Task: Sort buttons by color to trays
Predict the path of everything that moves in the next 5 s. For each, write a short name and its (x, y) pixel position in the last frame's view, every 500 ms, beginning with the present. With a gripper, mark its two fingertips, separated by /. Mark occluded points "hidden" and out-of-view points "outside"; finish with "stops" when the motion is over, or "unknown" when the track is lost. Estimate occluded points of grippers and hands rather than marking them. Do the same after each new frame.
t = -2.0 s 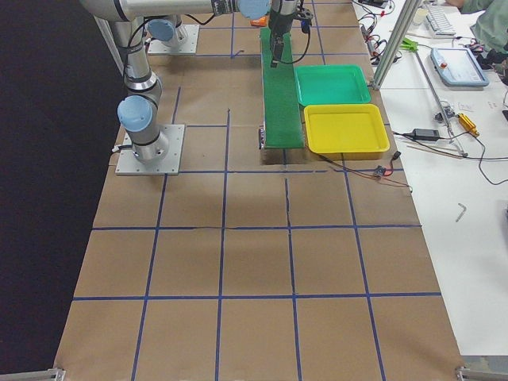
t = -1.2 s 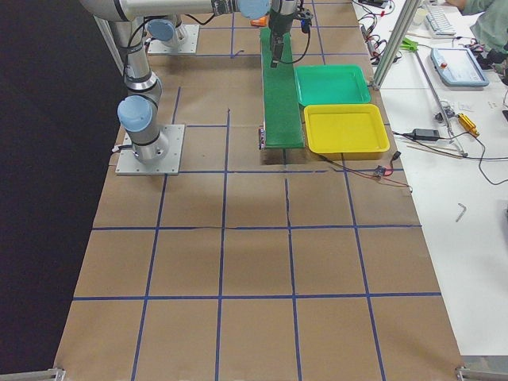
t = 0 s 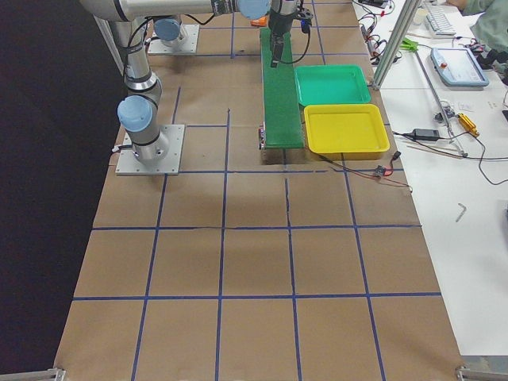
robot's left gripper: outside outside outside/(257, 6) (263, 13)/(259, 20) (260, 20)/(256, 26) (260, 19)/(258, 23) (267, 12)/(263, 16) (272, 17)/(266, 20) (274, 27)/(265, 28) (277, 35)/(268, 35) (282, 33)/(266, 34)

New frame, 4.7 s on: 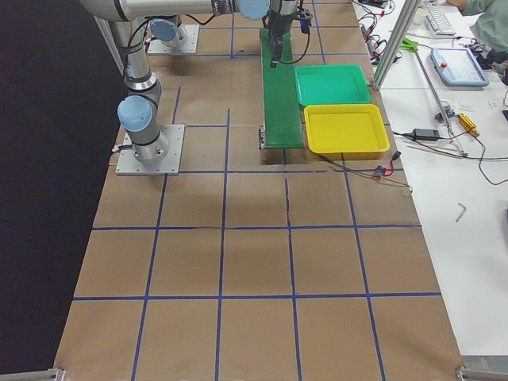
orange cylinder: hidden hidden (276, 54) (277, 60) (277, 65) (278, 71) (278, 77) (279, 84) (279, 87) (279, 95) (280, 104)
robot's left gripper: (278, 36)/(268, 37) (284, 25)/(268, 27) (277, 0)/(264, 5) outside/(250, 2) (254, 5)/(244, 9) (252, 12)/(243, 15) (251, 11)/(247, 13) (262, 3)/(257, 6) (278, 9)/(272, 10) (281, 32)/(273, 32) (280, 38)/(269, 38)
robot's right gripper: (272, 51)/(273, 67) (272, 52)/(273, 67) (267, 54)/(275, 70) (257, 61)/(274, 74) (263, 75)/(285, 79) (266, 78)/(287, 80) (259, 74)/(281, 76) (254, 73)/(275, 74) stops

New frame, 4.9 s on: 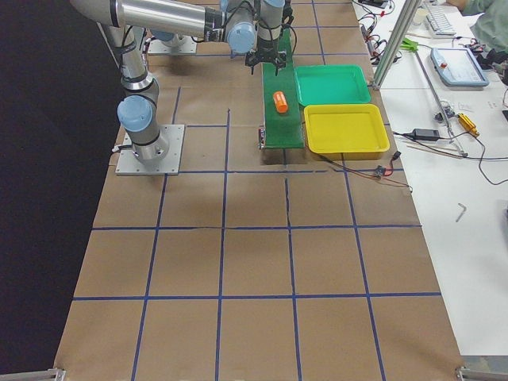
orange cylinder: (280, 102) (281, 110) (281, 120) (283, 135) (284, 150) (287, 163) (292, 168) (298, 173) stops
green push button: hidden hidden hidden hidden hidden (280, 73) (280, 79) (280, 85) (283, 91) (286, 96) (302, 89)
robot's left gripper: (279, 38)/(271, 38) (286, 28)/(269, 29) (284, 4)/(270, 8) outside outside/(260, 6) (263, 10)/(259, 15) (263, 11)/(261, 14) (270, 2)/(267, 5) (278, 11)/(272, 13) (278, 29)/(270, 30) (279, 36)/(271, 36)
robot's right gripper: (253, 74)/(275, 75) (253, 74)/(275, 75) (253, 74)/(275, 75) (254, 75)/(276, 76) (254, 76)/(276, 78) (258, 75)/(279, 75) (266, 78)/(285, 77) (269, 86)/(288, 85) (275, 98)/(289, 98) (282, 102)/(291, 101) (295, 94)/(304, 93)

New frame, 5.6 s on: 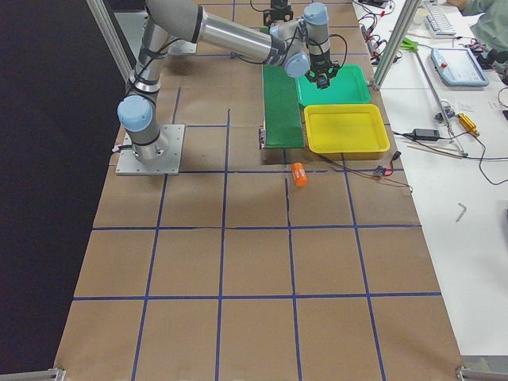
green push button: (322, 80) (320, 84) (318, 87) stops
green push button: hidden hidden hidden (278, 62) (279, 69) (280, 76) (280, 82) (280, 89) (285, 97) (296, 97) (312, 92)
robot's left gripper: (284, 32)/(269, 33) (287, 7)/(274, 11) outside/(270, 1) outside/(275, 2) (281, 3)/(275, 7) (278, 8)/(273, 11) (277, 5)/(274, 7) (282, 2)/(276, 4) (287, 17)/(280, 17) (279, 34)/(272, 34) (282, 32)/(268, 32)
robot's right gripper: (318, 87)/(328, 85) (316, 90)/(325, 89) (301, 80)/(321, 79) (279, 72)/(299, 71) (272, 73)/(293, 72) (275, 77)/(294, 77) (274, 81)/(293, 81) (272, 89)/(290, 88) (278, 99)/(289, 98) (285, 100)/(295, 100) (307, 92)/(317, 90)

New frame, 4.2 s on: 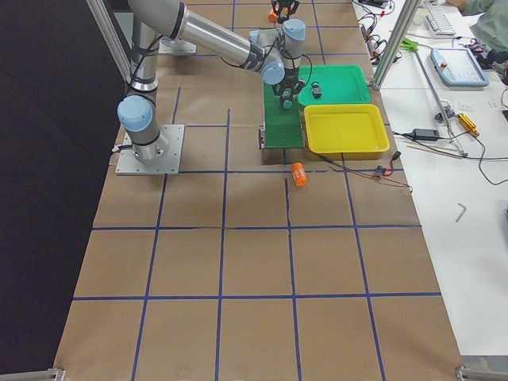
green push button: (287, 100) (303, 95) (319, 90) (335, 84) (334, 87) (332, 91) stops
yellow push button: hidden hidden hidden hidden hidden hidden (277, 70) (278, 77) (280, 85) (283, 93) (286, 100)
robot's left gripper: (285, 24)/(277, 24) (278, 36)/(270, 35) (285, 26)/(269, 27) (290, 5)/(277, 10) (293, 1)/(279, 4) (296, 8)/(282, 9) (291, 13)/(285, 13) (292, 9)/(287, 9) (294, 13)/(289, 14) (285, 29)/(280, 29) (281, 40)/(273, 40)
robot's right gripper: (281, 101)/(290, 101) (292, 97)/(302, 95) (317, 89)/(326, 87) (329, 83)/(339, 81) (322, 77)/(340, 75) (297, 64)/(318, 65) (278, 61)/(299, 64) (273, 74)/(293, 74) (269, 81)/(288, 82) (273, 91)/(287, 91) (279, 102)/(288, 102)

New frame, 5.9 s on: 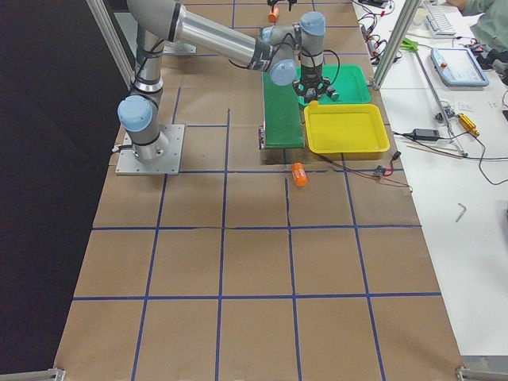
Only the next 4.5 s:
yellow push button: (312, 98) (316, 110) (321, 121) (322, 125) stops
yellow push button: hidden hidden hidden hidden (278, 71) (279, 78) (279, 85) (282, 94) (284, 102) (289, 106)
robot's left gripper: (287, 13)/(271, 14) (283, 11)/(268, 9) (280, 16)/(265, 14) (278, 18)/(270, 17) (278, 13)/(270, 12) (281, 24)/(272, 24) (280, 35)/(271, 35) (286, 30)/(269, 31) (290, 12)/(276, 15) outside/(283, 1)
robot's right gripper: (305, 102)/(315, 101) (321, 115)/(331, 115) (317, 112)/(336, 112) (300, 86)/(322, 87) (281, 71)/(303, 73) (271, 70)/(291, 73) (271, 80)/(290, 82) (274, 90)/(293, 92) (278, 104)/(290, 105) (284, 109)/(291, 109)

